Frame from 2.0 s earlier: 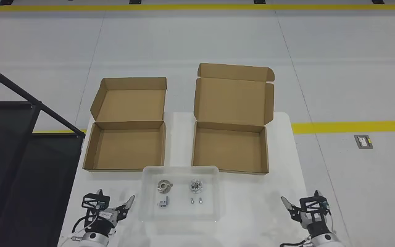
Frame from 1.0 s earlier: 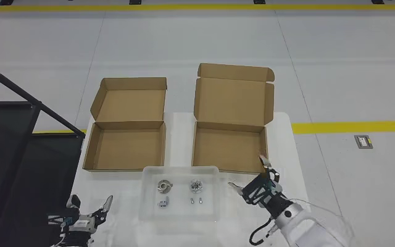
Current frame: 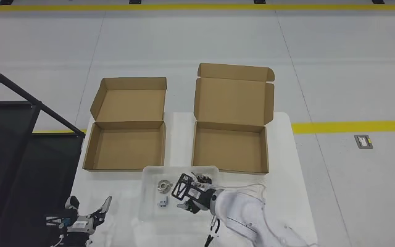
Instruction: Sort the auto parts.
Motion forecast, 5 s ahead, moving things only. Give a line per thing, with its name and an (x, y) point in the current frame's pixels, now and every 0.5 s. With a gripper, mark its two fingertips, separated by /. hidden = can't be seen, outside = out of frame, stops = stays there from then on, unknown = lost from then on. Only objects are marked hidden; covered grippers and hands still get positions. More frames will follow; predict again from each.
silver cylindrical part: (196, 186) (196, 186) (196, 186) (191, 183) (192, 160) (200, 139) (206, 136) (211, 138) (214, 140) stops
robot's right gripper: (178, 209)/(197, 172) (181, 207)/(200, 175) (185, 204)/(202, 174) (187, 190)/(194, 178) (187, 164)/(197, 149) (193, 153)/(204, 140) (203, 132)/(215, 126) (208, 142)/(217, 134) (204, 145)/(224, 131) (198, 139)/(220, 124) (190, 196)/(212, 168)

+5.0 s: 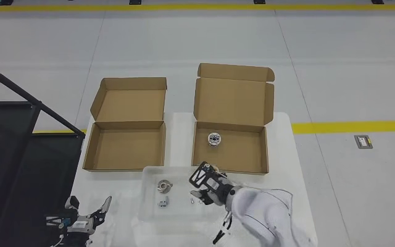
robot's right gripper: (190, 196)/(212, 168) (183, 207)/(207, 175) (185, 202)/(205, 178) (194, 204)/(208, 192) (196, 206)/(208, 195) (198, 204)/(205, 198) (191, 184)/(191, 183) (220, 143)/(221, 143) (227, 150)/(227, 149) (227, 153)/(231, 151) (226, 152)/(233, 149)

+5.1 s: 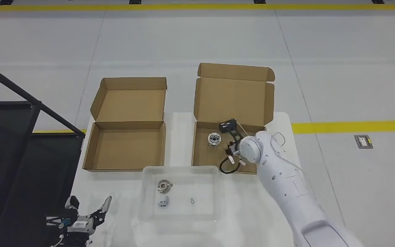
small silver bolt: (193, 201) (193, 201) hidden hidden hidden hidden hidden hidden (209, 151) (218, 143) hidden
robot's right gripper: (225, 150)/(231, 147) (215, 162)/(224, 155) (186, 206)/(193, 195) (184, 205)/(189, 196) (187, 206)/(194, 197) (188, 206)/(194, 198) (191, 199)/(191, 199) (183, 174)/(183, 174) (219, 145)/(219, 145) (210, 145)/(210, 145) (217, 156)/(218, 156)

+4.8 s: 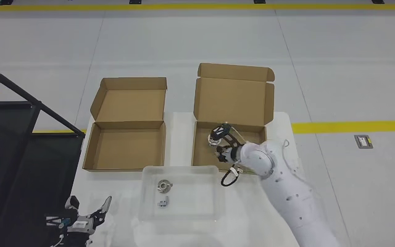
robot's left gripper: (70, 198)/(113, 198) (70, 198)/(113, 198) (70, 198)/(113, 198) (70, 198)/(113, 198) (70, 198)/(113, 198) (70, 198)/(113, 198) (71, 197)/(113, 198) (94, 175)/(132, 198) (126, 169)/(147, 206) (130, 170)/(148, 208) (155, 170)/(154, 210)
robot's right gripper: (216, 153)/(216, 153) (220, 157)/(220, 157) (219, 158)/(223, 157) (217, 155)/(224, 152) (213, 149)/(222, 144) (206, 171)/(219, 149) (206, 177)/(224, 146) (195, 219)/(200, 164) (196, 241)/(195, 181) (196, 241)/(195, 181) (219, 224)/(229, 172)

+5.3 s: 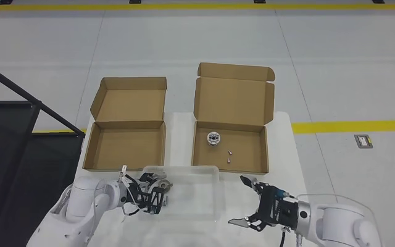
round metal flange hub: (164, 186) (164, 186) (164, 186) (164, 186) (164, 186) (164, 186) (164, 186) (163, 182) (161, 177) (153, 169) (143, 158)
robot's left gripper: (164, 171)/(155, 208) (166, 171)/(158, 209) (169, 168)/(157, 204) (172, 172)/(160, 208) (169, 172)/(158, 206) (169, 178)/(163, 197) (169, 179)/(163, 196) (167, 184)/(164, 193) (169, 178)/(168, 184) (152, 161)/(152, 167) (147, 158)/(148, 165)

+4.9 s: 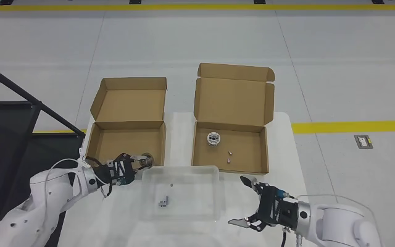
round metal flange hub: (146, 161) (127, 145) (117, 136) (127, 140) (130, 143) (133, 146) stops
robot's left gripper: (147, 158)/(148, 165) (119, 133)/(123, 139) (117, 134)/(119, 139) (131, 137)/(132, 142) (133, 140)/(134, 145) (135, 142)/(136, 148) (128, 125)/(135, 154) (133, 118)/(133, 153) (152, 136)/(143, 176) (165, 165)/(143, 204) (174, 180)/(144, 209)

